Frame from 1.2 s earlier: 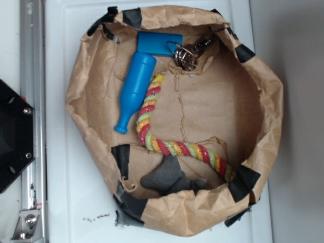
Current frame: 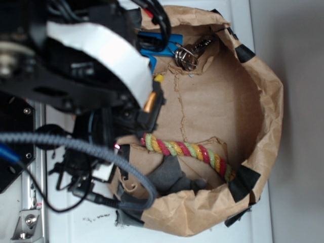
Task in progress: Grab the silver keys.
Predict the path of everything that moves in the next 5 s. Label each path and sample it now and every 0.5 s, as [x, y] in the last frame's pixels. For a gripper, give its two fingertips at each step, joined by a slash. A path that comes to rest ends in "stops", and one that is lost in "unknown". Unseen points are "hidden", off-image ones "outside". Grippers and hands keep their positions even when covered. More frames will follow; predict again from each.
robot's right gripper: [132, 87]/[113, 150] [132, 86]/[114, 149] [170, 81]/[156, 139] [189, 72]/[176, 122] [200, 61]/[188, 108] [178, 48]/[165, 97] [179, 38]/[168, 87] [184, 36]/[173, 84] [185, 46]/[170, 89] [186, 42]/[171, 85] [186, 38]/[172, 81]

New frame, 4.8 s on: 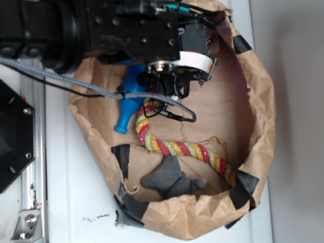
silver keys: [190, 54] [190, 54] hidden hidden hidden hidden hidden hidden hidden hidden [186, 83]
blue plastic bottle: [135, 89] [135, 89] [135, 89] [135, 89] [135, 88] [136, 88] [136, 88] [133, 90] [129, 89] stops
robot's right gripper: [187, 37]/[173, 81] [179, 49]/[163, 91] [183, 47]/[166, 90] [193, 43]/[178, 84] [197, 40]/[184, 75] [200, 41]/[191, 67] [200, 44]/[192, 69] [195, 54]/[189, 73] [194, 66]/[189, 77] [194, 63]/[190, 75] [185, 69]/[180, 80]

